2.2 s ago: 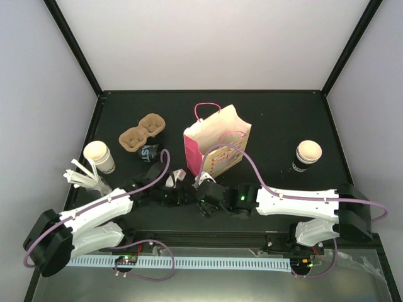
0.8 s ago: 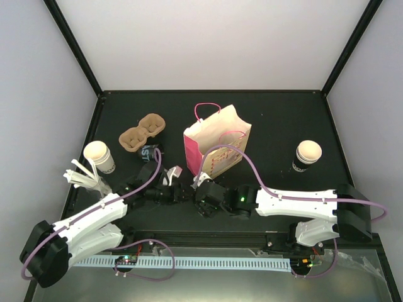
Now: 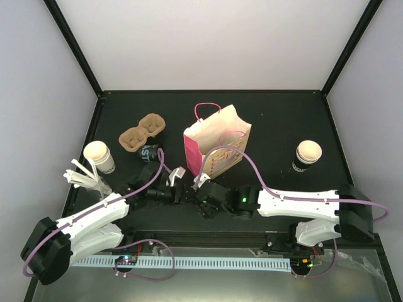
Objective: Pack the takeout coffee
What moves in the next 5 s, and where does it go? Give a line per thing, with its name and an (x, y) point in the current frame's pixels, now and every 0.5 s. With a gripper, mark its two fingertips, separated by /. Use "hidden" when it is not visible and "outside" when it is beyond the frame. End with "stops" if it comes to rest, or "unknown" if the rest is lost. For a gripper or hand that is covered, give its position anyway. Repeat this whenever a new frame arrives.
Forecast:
black coffee cup with lid: (204, 204) (204, 205) (204, 205) (204, 206) (204, 206) (204, 204) (203, 203) (203, 198) (209, 174) (215, 143) (220, 133)
left gripper: (196, 192)/(195, 201) (198, 192)/(196, 202) (200, 193)/(197, 202) (200, 193)/(198, 203) (200, 193)/(198, 203) (201, 193)/(198, 202) (200, 192)/(198, 202) (198, 185)/(196, 194) (191, 151)/(189, 157) (192, 125)/(190, 129) (200, 125)/(198, 130)
right gripper: (198, 201)/(206, 218) (198, 202)/(209, 219) (199, 203)/(212, 220) (199, 204)/(213, 221) (198, 204)/(212, 221) (196, 204)/(209, 221) (195, 203)/(207, 219) (195, 198)/(207, 215) (205, 171)/(214, 188) (215, 138)/(220, 157) (218, 129)/(225, 147)

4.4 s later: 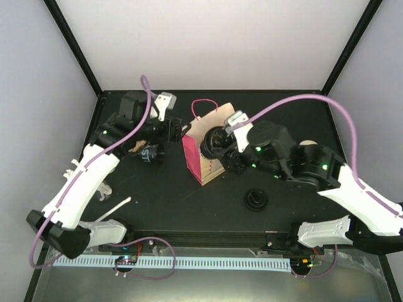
paper bag with pink handles: (214, 143) (214, 144) (215, 145) (215, 149) (216, 153) (219, 162) (223, 178) (223, 183) (210, 166) (212, 172) (214, 176)
black coffee cup with lid: (214, 145) (220, 134) (225, 124) (224, 135) (223, 148) (222, 164) (218, 180) (216, 184) (207, 179) hidden hidden
left gripper: (191, 125)/(190, 128) (199, 125)/(197, 130) (208, 126)/(204, 132) (208, 131)/(204, 137) (207, 137)/(204, 142) (209, 146)/(207, 150) (216, 161)/(215, 165) (218, 169)/(217, 173) (216, 162)/(215, 166) (213, 170)/(213, 174) (212, 175)/(211, 179)
right gripper: (214, 140)/(220, 158) (218, 130)/(224, 148) (222, 120)/(229, 138) (222, 131)/(225, 148) (223, 143)/(222, 159) (223, 158)/(220, 174) (220, 174)/(217, 190) (217, 179)/(213, 195) (208, 174)/(204, 190) (209, 173)/(205, 189) (211, 172)/(206, 188)

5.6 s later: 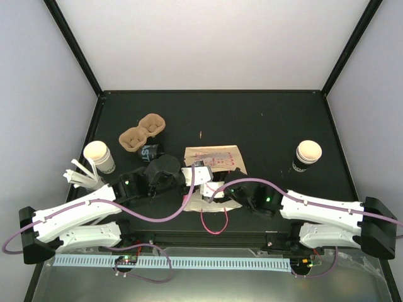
paper bag with pink handles: (214, 177) (213, 175) (215, 176) (217, 177) (219, 180) (219, 182) (219, 175) (219, 169) (217, 165) (215, 163) (213, 161)
left gripper: (212, 175)/(212, 179) (212, 174)/(212, 179) (215, 170)/(215, 175) (217, 168)/(217, 173) (216, 170)/(216, 175) (214, 169)/(214, 174) (211, 158)/(210, 162) (208, 147)/(206, 151) (203, 140)/(200, 144) (194, 136)/(192, 141) (189, 133)/(187, 139)
right gripper: (212, 172)/(207, 189) (207, 172)/(202, 189) (209, 172)/(204, 189) (209, 176)/(204, 192) (210, 175)/(205, 191) (210, 176)/(205, 191) (207, 172)/(204, 187) (204, 168)/(203, 182) (201, 164)/(202, 178) (199, 160)/(200, 175) (197, 158)/(200, 174)

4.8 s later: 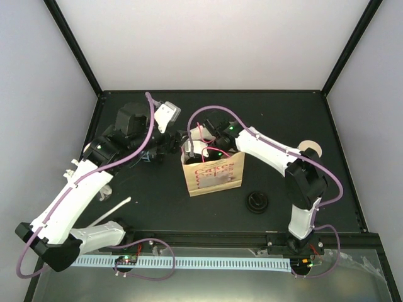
paper bag with pink handles: (213, 161) (213, 161) (213, 162) (213, 162) (213, 161) (212, 157) (210, 152) (209, 147) (208, 141) (208, 136) (208, 136)
black coffee cup with lid: (199, 167) (199, 167) (199, 167) (199, 167) (198, 166) (197, 164) (195, 159) (194, 154) (194, 147) (195, 142) (195, 142)
left gripper: (189, 133)/(187, 138) (189, 135)/(187, 140) (189, 137)/(188, 141) (189, 138)/(188, 142) (189, 138)/(188, 142) (188, 138)/(187, 142) (187, 137)/(185, 142) (185, 136)/(184, 141) (183, 133)/(180, 138) (176, 131)/(172, 140) (166, 145)/(164, 158)
right gripper: (197, 158)/(200, 174) (197, 158)/(200, 174) (198, 159)/(200, 174) (196, 160)/(199, 175) (196, 158)/(199, 174) (197, 156)/(200, 172) (198, 152)/(203, 168) (200, 145)/(207, 163) (202, 125)/(214, 144) (214, 105)/(228, 129) (253, 131)/(259, 157)

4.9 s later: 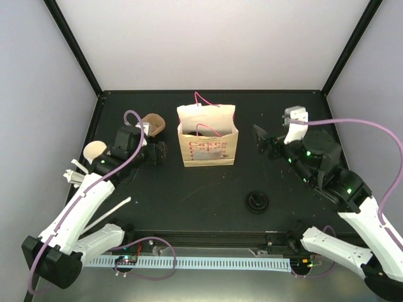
black printed coffee cup: (151, 153) (151, 153) (151, 153) (152, 153) (159, 150) (158, 148) (166, 164) (185, 193) (196, 193) (205, 191) (207, 191)
black plastic lid: (257, 202) (257, 202) (257, 202) (257, 202) (257, 202) (257, 202) (257, 202) (257, 202) (257, 202) (257, 202) (257, 193)
left gripper: (166, 145)/(164, 158) (163, 144)/(165, 160) (163, 143)/(165, 158) (167, 141)/(167, 156) (172, 140)/(169, 157) (169, 141)/(165, 157) (172, 157)/(167, 173) (183, 184)/(176, 199) (192, 184)/(186, 199) (200, 183)/(195, 197) (203, 181)/(199, 195)
right gripper: (254, 125)/(260, 152) (251, 157)/(252, 178) (247, 174)/(247, 193) (246, 176)/(246, 195) (246, 176)/(246, 194) (247, 176)/(247, 195) (246, 181)/(249, 199) (244, 190)/(252, 207) (245, 192)/(252, 208) (246, 192)/(252, 208) (247, 183)/(250, 199)

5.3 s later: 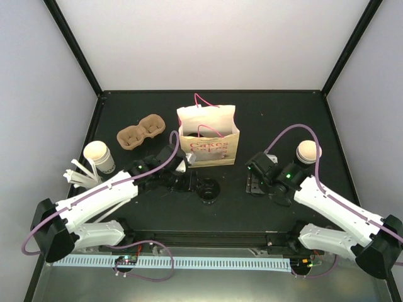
black plastic lid: (257, 187) (259, 181) (254, 180) (240, 182) (219, 186) (207, 189) stops
left gripper: (205, 179)/(202, 194) (219, 186)/(215, 196) (229, 186)/(231, 195) (217, 180)/(218, 189) (198, 181)/(196, 188) (192, 183)/(190, 188) (196, 185)/(193, 190) stops
right gripper: (249, 176)/(249, 193) (254, 172)/(252, 189) (250, 170)/(251, 188) (238, 173)/(240, 194) (219, 180)/(223, 200) (209, 183)/(215, 201) (206, 184)/(215, 203) (202, 186)/(213, 204) stops

